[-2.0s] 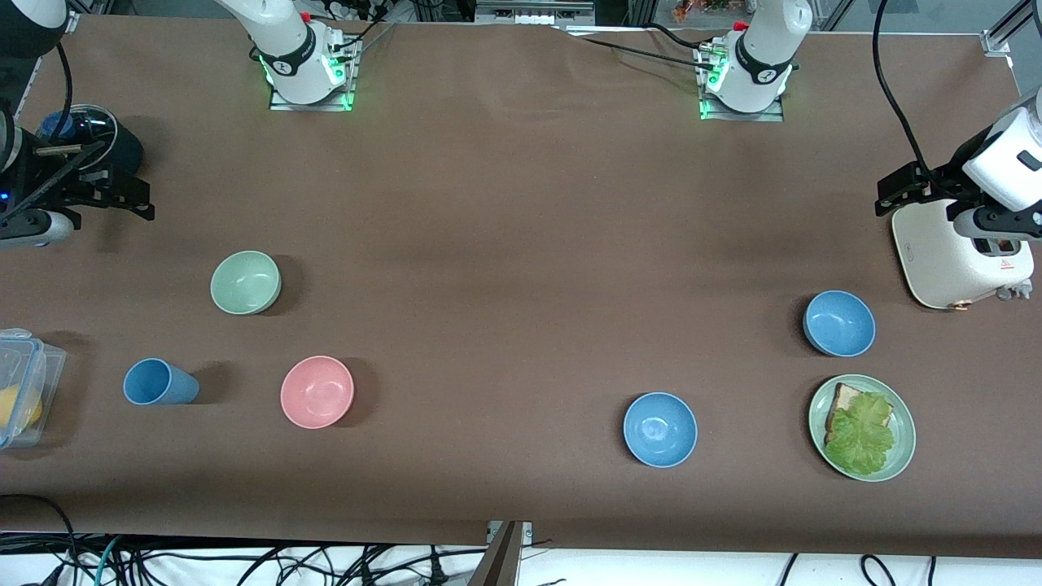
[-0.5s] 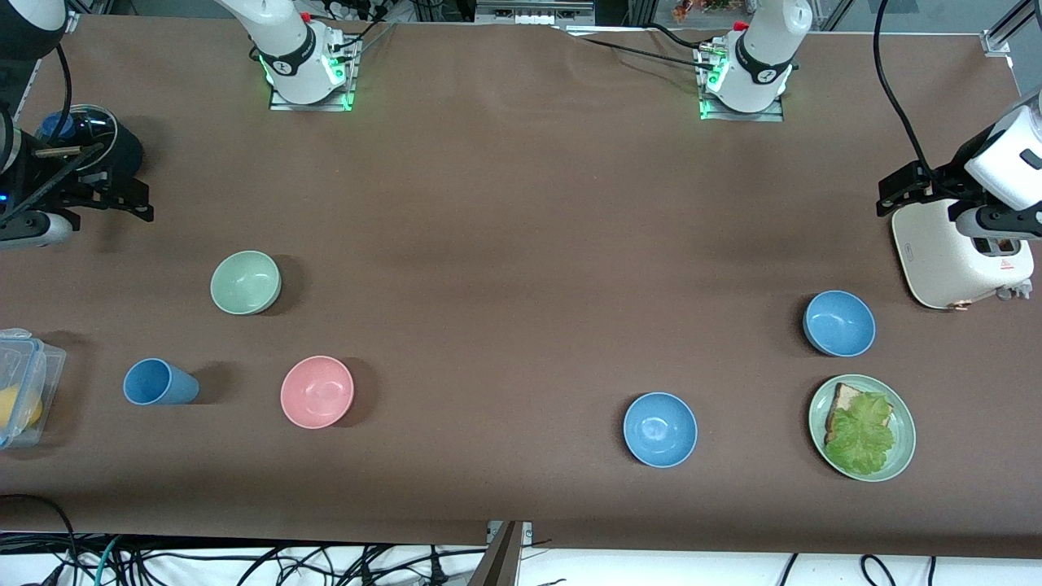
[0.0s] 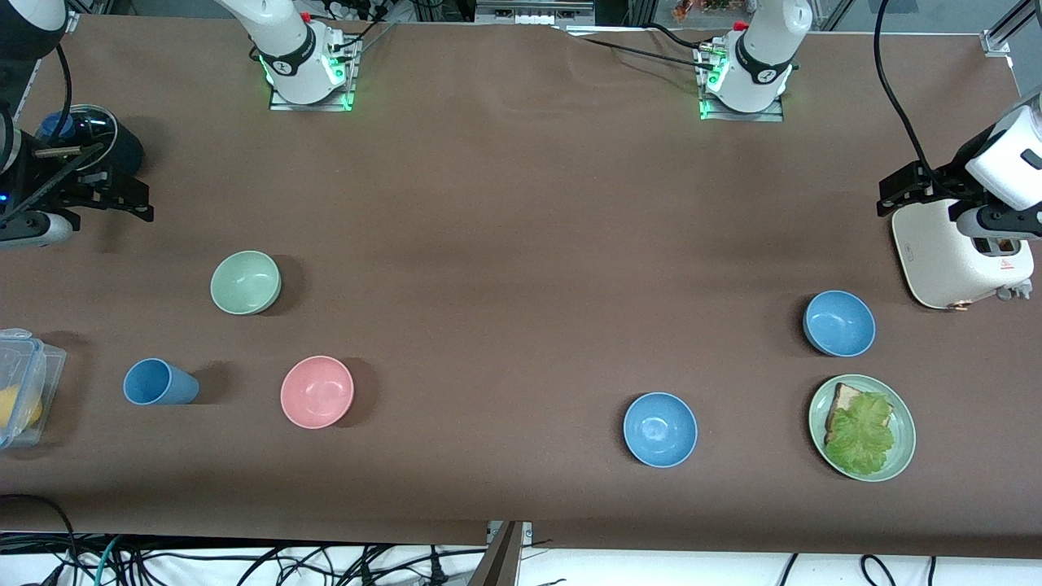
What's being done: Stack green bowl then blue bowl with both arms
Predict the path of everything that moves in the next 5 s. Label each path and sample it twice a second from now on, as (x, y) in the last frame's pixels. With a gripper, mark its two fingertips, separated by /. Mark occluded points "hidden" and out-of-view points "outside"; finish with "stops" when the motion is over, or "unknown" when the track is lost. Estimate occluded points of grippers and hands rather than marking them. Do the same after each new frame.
robot's right gripper: (81, 224)/(148, 216) (81, 224)/(148, 216) (81, 224)/(148, 216) (81, 224)/(148, 216) (86, 230)/(152, 223) (98, 249)/(155, 247) (122, 283)/(171, 283) (176, 299)/(216, 296) (193, 295)/(228, 292) (203, 289)/(233, 285) (218, 286)/(222, 285)

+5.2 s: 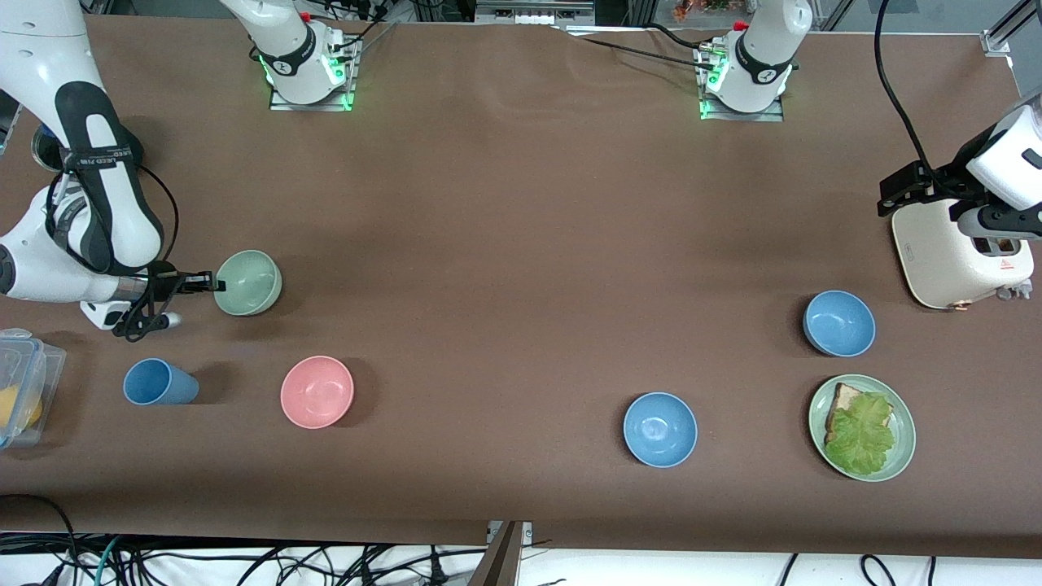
green bowl: (247, 282) (282, 286) (380, 279) (472, 271) (521, 262) (541, 264) stops
robot's right gripper: (220, 286)/(221, 285) (254, 290)/(255, 290) (362, 282)/(364, 283) (439, 266)/(441, 266) (491, 252)/(493, 253) (512, 252)/(514, 253) (507, 253)/(520, 258) (472, 264)/(512, 278) (356, 308)/(404, 307) (246, 317)/(298, 308) (165, 273)/(223, 266)

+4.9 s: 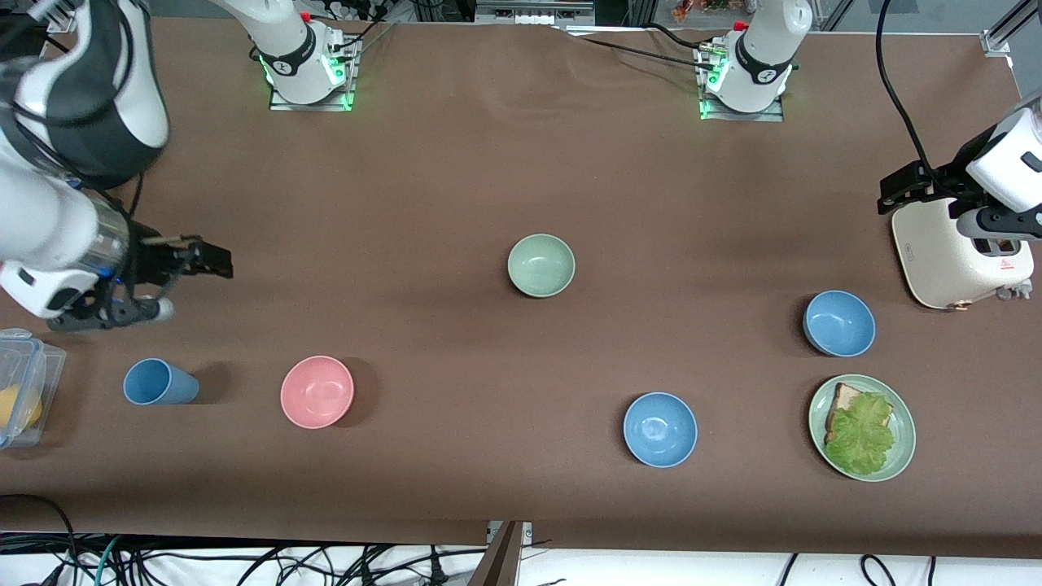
blue bowl: (838, 324) (838, 324) (838, 324) (838, 324) (838, 324) (838, 324) (838, 324) (836, 321) (834, 318) (818, 311) (771, 295)
robot's left gripper: (883, 207)/(948, 210) (885, 205)/(950, 207) (886, 204)/(951, 207) (881, 207)/(946, 209) (885, 214)/(948, 215) (908, 266)/(964, 276) (879, 301)/(926, 320) (845, 317)/(888, 335) (846, 325)/(873, 337) (859, 330)/(862, 331) (844, 323)/(846, 324)
robot's right gripper: (172, 282)/(229, 274) (128, 241)/(191, 234) (78, 214)/(144, 210) (89, 215)/(157, 209) stops

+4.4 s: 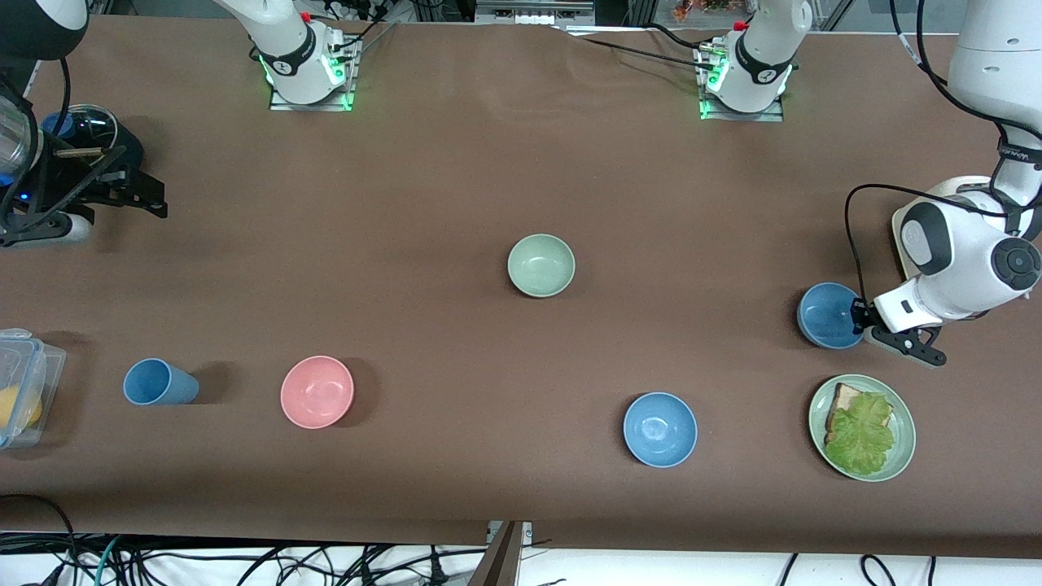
blue bowl: (832, 316) (785, 300) (738, 283) (637, 266) (545, 251) (542, 253) (539, 254) (540, 260) stops
robot's left gripper: (857, 330)/(862, 332) (853, 324)/(855, 325) (777, 300)/(779, 301) (659, 271)/(662, 271) (577, 256)/(580, 256) (569, 255)/(571, 256) (566, 259)/(569, 259) (564, 262)/(571, 263) (567, 257)/(606, 261) (647, 243)/(701, 244) (788, 235)/(853, 244)

